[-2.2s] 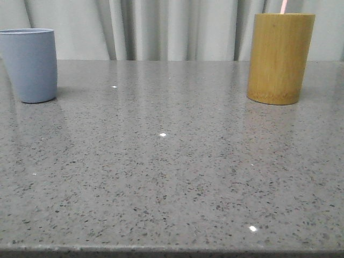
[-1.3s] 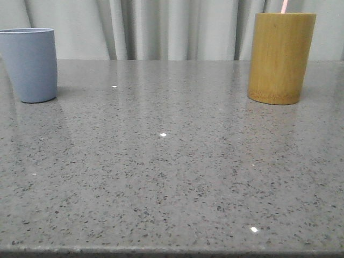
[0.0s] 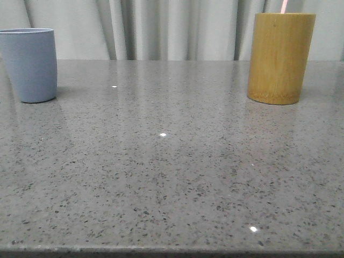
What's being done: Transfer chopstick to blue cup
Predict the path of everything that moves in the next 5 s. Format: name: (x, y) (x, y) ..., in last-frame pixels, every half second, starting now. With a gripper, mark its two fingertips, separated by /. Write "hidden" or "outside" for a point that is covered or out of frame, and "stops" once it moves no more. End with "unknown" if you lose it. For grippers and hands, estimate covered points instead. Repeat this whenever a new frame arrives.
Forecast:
blue cup: (30, 65) (30, 65) (30, 65) (30, 65) (30, 65) (30, 63) (30, 55) (93, 38) (134, 52) (144, 67) (143, 67)
left gripper: outside outside outside outside (12, 19)/(1, 19) (18, 40)/(4, 41) (9, 33)/(0, 35) (72, 15)/(62, 17) (115, 29)/(105, 31) (128, 43)/(116, 46) outside

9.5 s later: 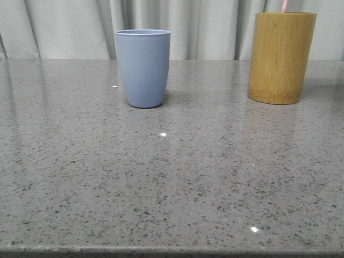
pink chopstick: (284, 7) hidden hidden hidden hidden (138, 15) (134, 17) (131, 18) stops

